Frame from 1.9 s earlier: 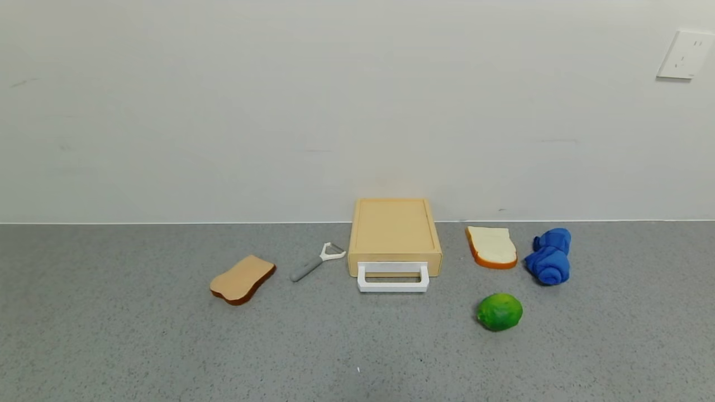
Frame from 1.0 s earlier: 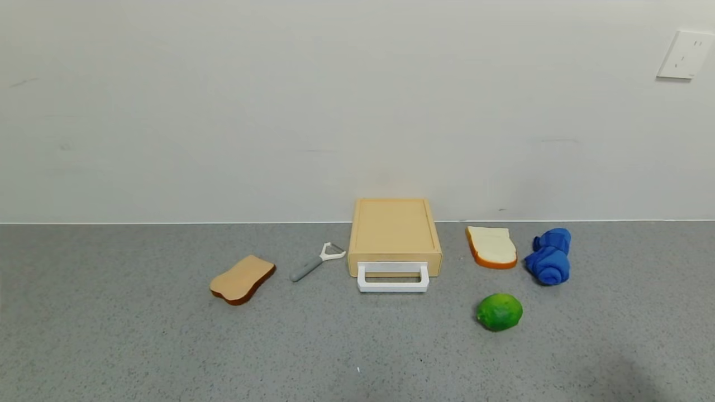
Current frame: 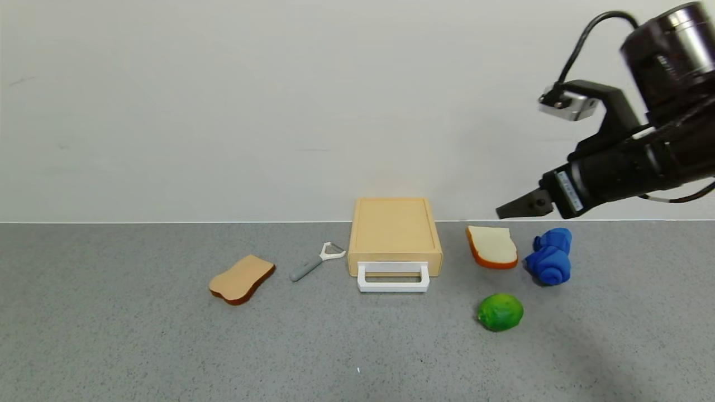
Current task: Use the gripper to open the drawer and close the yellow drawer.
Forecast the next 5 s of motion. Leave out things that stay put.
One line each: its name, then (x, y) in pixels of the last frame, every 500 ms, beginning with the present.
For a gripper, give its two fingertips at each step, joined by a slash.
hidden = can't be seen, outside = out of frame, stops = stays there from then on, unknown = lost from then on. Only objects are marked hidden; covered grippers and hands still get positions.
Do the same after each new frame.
robot's right gripper: (515, 209)/(561, 187) (429, 245)/(468, 219) (397, 289)/(433, 259) (382, 294)/(419, 269) (365, 291)/(404, 271) (357, 278)/(403, 268) (367, 274)/(412, 269) (370, 275)/(414, 271) (371, 275)/(415, 272) (371, 280)/(415, 277) (372, 294)/(417, 289)

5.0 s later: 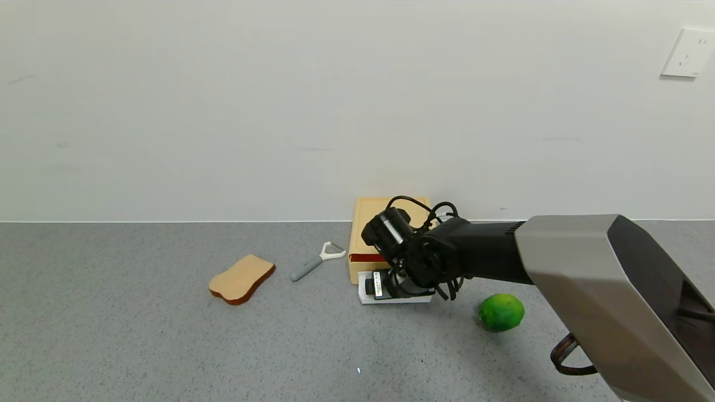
yellow drawer with white handle: (395, 254) (396, 260) (397, 266) (397, 273) (397, 281) (397, 289) (398, 302) (398, 313) stops
robot's right gripper: (372, 294)/(417, 289) (373, 307)/(420, 302) (376, 319)/(424, 314) (375, 331)/(426, 325) (371, 340)/(424, 336) (368, 351)/(422, 348) (371, 366)/(427, 361) (369, 371)/(426, 367) (368, 361)/(426, 358) (368, 351)/(430, 348) (389, 326)/(453, 316)

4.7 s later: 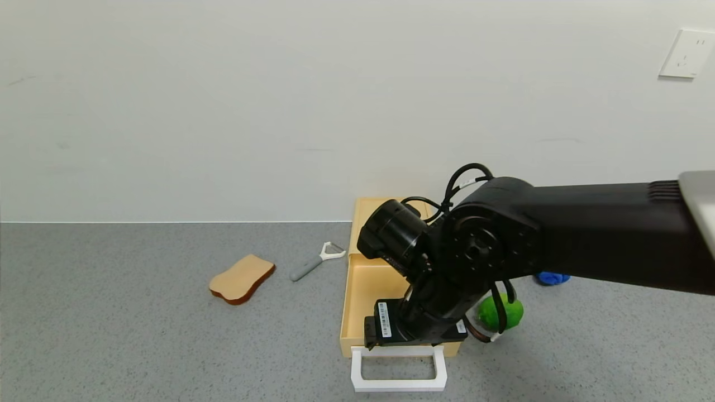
robot's right gripper: (372, 347)/(435, 342) (404, 315)/(467, 303) (475, 303)/(527, 283) (552, 302)/(593, 285) (601, 308)/(636, 296) (604, 314)/(638, 300) (567, 285)/(607, 276) (488, 275)/(545, 274) (406, 319)/(470, 310) (378, 353)/(441, 344) (371, 362)/(433, 356)

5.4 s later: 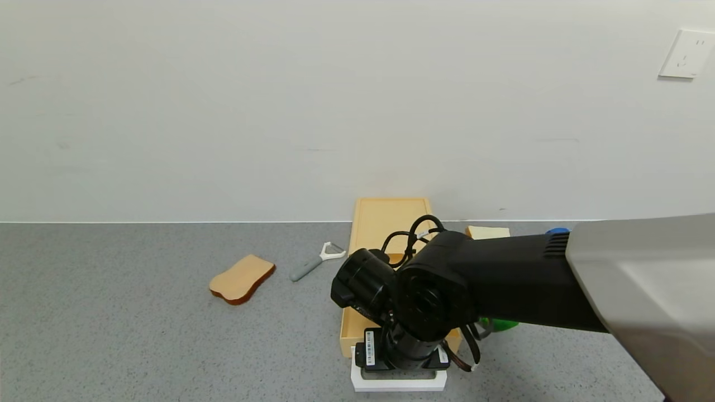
yellow drawer with white handle: (399, 314) (399, 314) (398, 311) (396, 305) (397, 300) (398, 292) (397, 280) (396, 269) (394, 260) (394, 249) (394, 247)
robot's right gripper: (369, 364)/(430, 362) (369, 364)/(429, 362) (366, 352)/(425, 351) (365, 341)/(421, 341) (368, 333)/(422, 332) (369, 320)/(422, 318) (367, 312)/(419, 312) (363, 295)/(413, 298) (357, 281)/(404, 285) (355, 268)/(399, 272) (356, 266)/(400, 269)

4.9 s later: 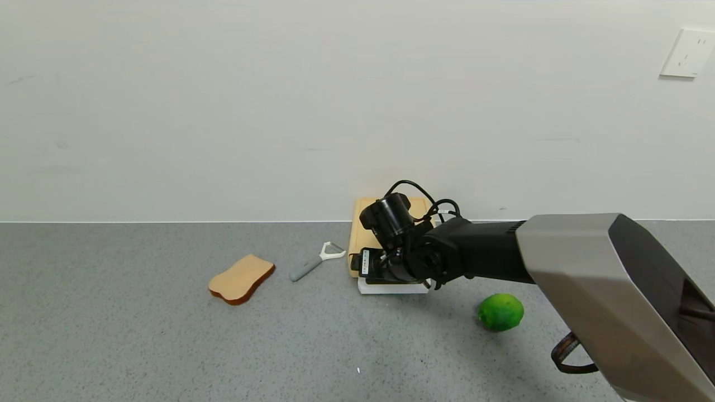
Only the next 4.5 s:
robot's right gripper: (356, 266)/(399, 269) (356, 268)/(401, 271) (374, 256)/(427, 256) (467, 238)/(528, 233) (606, 286)/(658, 267) outside outside outside outside outside

